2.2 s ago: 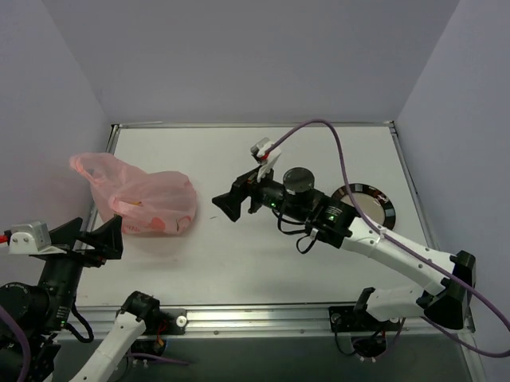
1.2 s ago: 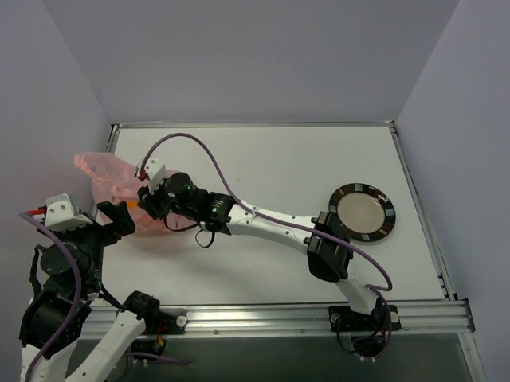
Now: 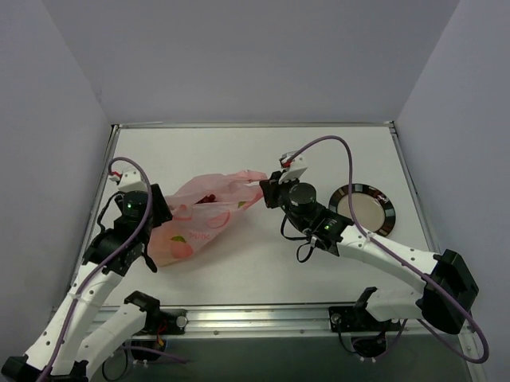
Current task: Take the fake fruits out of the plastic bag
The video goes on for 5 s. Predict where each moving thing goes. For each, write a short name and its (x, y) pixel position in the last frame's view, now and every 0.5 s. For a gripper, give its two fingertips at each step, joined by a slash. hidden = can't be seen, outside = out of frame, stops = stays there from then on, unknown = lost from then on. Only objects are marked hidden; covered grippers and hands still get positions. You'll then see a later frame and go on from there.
bunch of red grapes: (206, 203) (207, 215) (206, 218) (208, 217) (209, 214) (208, 216) (208, 217) hidden hidden (208, 212) (207, 214)
robot's left gripper: (147, 210)/(162, 205) (171, 233)/(171, 233) (194, 239)/(194, 239) (199, 223)/(199, 223) (197, 217)/(197, 217) (183, 200)/(203, 198) (203, 207)/(229, 211) (195, 203)/(220, 209) (207, 206)/(207, 206) (191, 201)/(191, 201) (183, 185)/(183, 185)
robot's right gripper: (259, 183)/(259, 183) (266, 185)/(266, 185) (227, 158)/(241, 158) (239, 167)/(265, 161) (221, 220)/(226, 218) (227, 229)/(229, 228) (231, 233)/(231, 232) (234, 233)/(234, 233) (233, 230)/(237, 228) (217, 213)/(229, 208) (208, 255)/(210, 253)

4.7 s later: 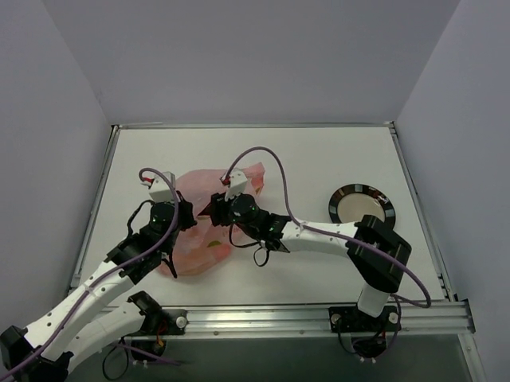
pink plastic bag: (206, 219) (196, 224) (198, 221) (201, 221) (199, 221) (200, 214) (203, 205) (205, 200) stops
bunch of red grapes: (206, 213) (207, 215) (207, 215) (207, 215) (206, 213) (204, 207) (203, 201) stops
red berry cluster with green leaves: hidden (198, 227) (194, 228) (194, 228) (195, 227) (194, 221) (192, 215) (190, 213) (192, 213) (197, 214) (197, 214)
yellow-orange fruit: hidden hidden hidden hidden (184, 239) (186, 234) (189, 228) (191, 227) stops
robot's left gripper: (189, 203)/(189, 203) (188, 177)/(188, 177) (178, 169)/(188, 165) (157, 244)/(182, 232) (174, 255)/(174, 255) (178, 252)/(178, 252) (183, 236)/(183, 236) (188, 228)/(188, 228) (187, 226)/(187, 226) (188, 236)/(188, 236) (190, 232)/(190, 232)
robot's right gripper: (207, 209)/(217, 205) (208, 261)/(209, 259) (204, 247)/(205, 246) (206, 244)/(208, 243) (207, 242)/(212, 239) (195, 189)/(202, 186) (217, 162)/(226, 162) (203, 180)/(224, 172) (225, 204)/(229, 203) (232, 226)/(239, 224) (215, 197)/(217, 197)

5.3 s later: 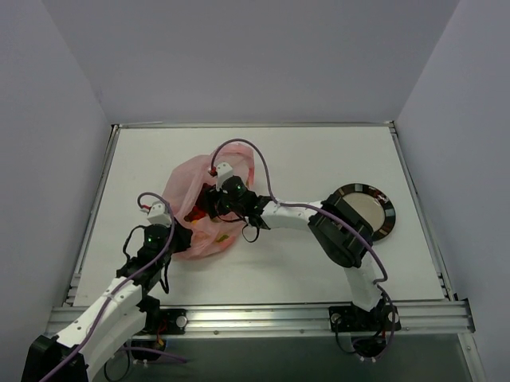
pink plastic bag: (207, 202) (207, 202) (209, 202) (213, 200) (209, 194) (201, 187) (203, 191) (206, 192) (208, 191) stops
bunch of red grapes: (206, 200) (206, 200) (205, 193) (203, 190) (195, 192) (185, 189) (200, 177) (253, 160) (341, 174) hidden (360, 205)
red berry cluster with green leaves: (197, 214) (197, 214) (201, 212) (207, 210) (203, 208) hidden hidden (190, 207) (190, 208) (193, 208) (196, 209)
robot's left gripper: (190, 230)/(190, 230) (190, 231)/(190, 231) (188, 229)/(188, 229) (185, 226)/(185, 226) (179, 222)/(179, 222) (178, 214)/(178, 214) (178, 216)/(178, 216) (184, 214)/(184, 214) (185, 220)/(185, 220) (188, 219)/(188, 219) (189, 222)/(189, 222)
robot's right gripper: (205, 206)/(217, 199) (197, 201)/(211, 194) (203, 192)/(204, 192) (203, 188)/(204, 187) (191, 192)/(191, 192) (179, 186)/(179, 185) (192, 168)/(192, 168) (257, 136)/(258, 135) (360, 174)/(360, 174) (370, 191)/(371, 192) (341, 172)/(362, 184)

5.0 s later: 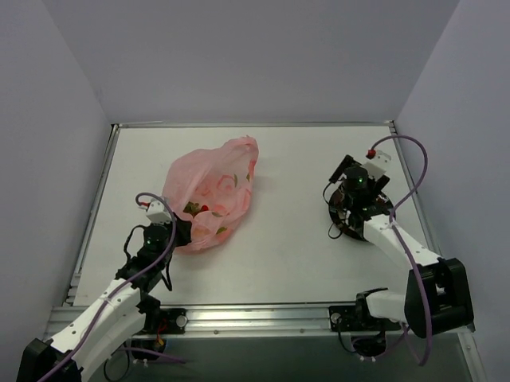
pink plastic bag: (210, 194) (210, 197) (209, 199) (210, 204) (210, 205) (209, 206) (209, 205) stops
red berry cluster with green leaves: (196, 209) (198, 213) (201, 216) (202, 217) (202, 217) (202, 217) (204, 209) (219, 216) hidden hidden (376, 220)
yellow-orange fruit: hidden hidden (197, 228) (196, 229) (197, 230) (196, 230) (195, 228) (191, 222) (190, 219) stops
robot's left gripper: (189, 222)/(189, 222) (190, 227)/(190, 227) (184, 231)/(192, 228) (188, 235)/(188, 235) (189, 236)/(189, 236) (189, 235)/(189, 235) (187, 234)/(187, 234) (183, 225)/(183, 225) stops
robot's right gripper: (340, 172)/(362, 184) (202, 194)/(207, 191) (205, 236)/(206, 235) (205, 236)/(209, 233) (195, 215)/(208, 208) (198, 219)/(210, 213) (202, 206)/(202, 206) (215, 213)/(215, 213) (308, 186)/(308, 186) (384, 213)/(384, 213) (373, 206)/(386, 224)

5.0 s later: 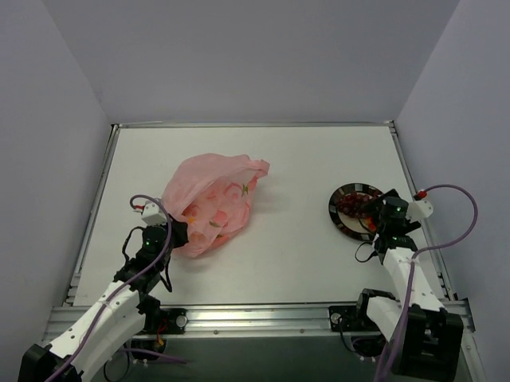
pink plastic bag: (210, 201) (207, 203) (203, 206) (198, 208) (186, 206) (192, 205) (199, 204) (201, 198) (205, 196) stops
pink peach: hidden hidden hidden hidden hidden hidden (201, 197) (257, 188) hidden hidden (348, 215)
yellow-orange fruit: (190, 218) (188, 219) (186, 225) (184, 229) (181, 228) (182, 226) (183, 222) (186, 215) stops
robot's left gripper: (184, 224)/(184, 224) (181, 226)/(181, 226) (179, 237)/(179, 237) (181, 241)/(181, 241) (182, 238)/(182, 238) (181, 238)/(181, 238) (181, 233)/(181, 233) (185, 225)/(185, 225) stops
robot's right gripper: (374, 204)/(387, 222) (258, 192)/(261, 191) (202, 222)/(206, 220) (177, 223)/(196, 210) (153, 217)/(170, 204) (169, 213)/(179, 207) (192, 207)/(204, 200) (254, 195)/(268, 191) (333, 208)/(346, 216) (337, 216)/(349, 225) (336, 211)/(353, 224)

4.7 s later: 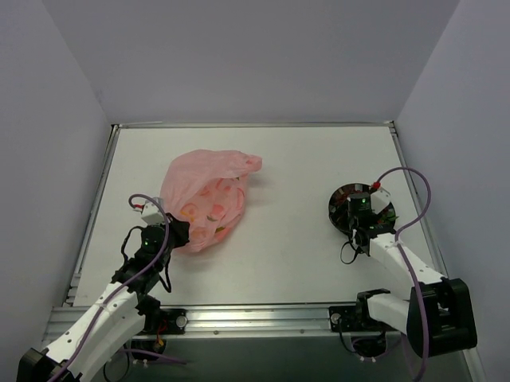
pink plastic bag: (206, 197) (207, 196) (210, 192) (220, 184) (216, 196) (217, 194) (217, 192) (218, 189) (217, 188) (220, 188) (222, 189)
yellow-orange fruit: (189, 213) (190, 212) (194, 208) (222, 190) (220, 202) (215, 204) (212, 200) (212, 185) (306, 186) (337, 212) (336, 224)
robot's left gripper: (186, 223)/(186, 223) (186, 223)/(186, 223) (191, 220)/(191, 220) (198, 205)/(198, 205) (197, 235)/(197, 235) (200, 222)/(200, 222) (200, 221)/(200, 221) (195, 214)/(195, 214) stops
robot's right gripper: (338, 215)/(350, 224) (337, 205)/(357, 221) (305, 203)/(327, 211) (235, 186)/(242, 184) (211, 205)/(218, 202) (204, 201)/(223, 190) (209, 203)/(220, 195) (211, 200)/(223, 193) (296, 195)/(310, 197) (333, 209)/(347, 215) (330, 210)/(345, 215)

